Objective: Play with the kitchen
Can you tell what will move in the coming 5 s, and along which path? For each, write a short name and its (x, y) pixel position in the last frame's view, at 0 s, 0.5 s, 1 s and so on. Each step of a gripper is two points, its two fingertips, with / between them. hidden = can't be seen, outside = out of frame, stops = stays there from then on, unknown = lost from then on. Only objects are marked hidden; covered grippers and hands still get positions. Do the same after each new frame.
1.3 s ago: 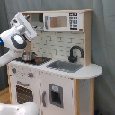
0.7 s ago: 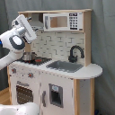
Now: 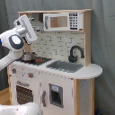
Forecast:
gripper: (35, 20)/(40, 30) (38, 22)/(40, 27) (41, 24)/(41, 24) (43, 24)/(43, 24) (45, 24)/(45, 24) (50, 22)/(50, 22) (52, 23)/(52, 23) (52, 26)/(52, 26) (52, 29)/(52, 29) (53, 31)/(53, 31) (54, 31)/(54, 31)

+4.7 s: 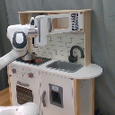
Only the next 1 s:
gripper: (54, 31)/(54, 31) (53, 31)/(53, 31) (48, 31)/(48, 31)

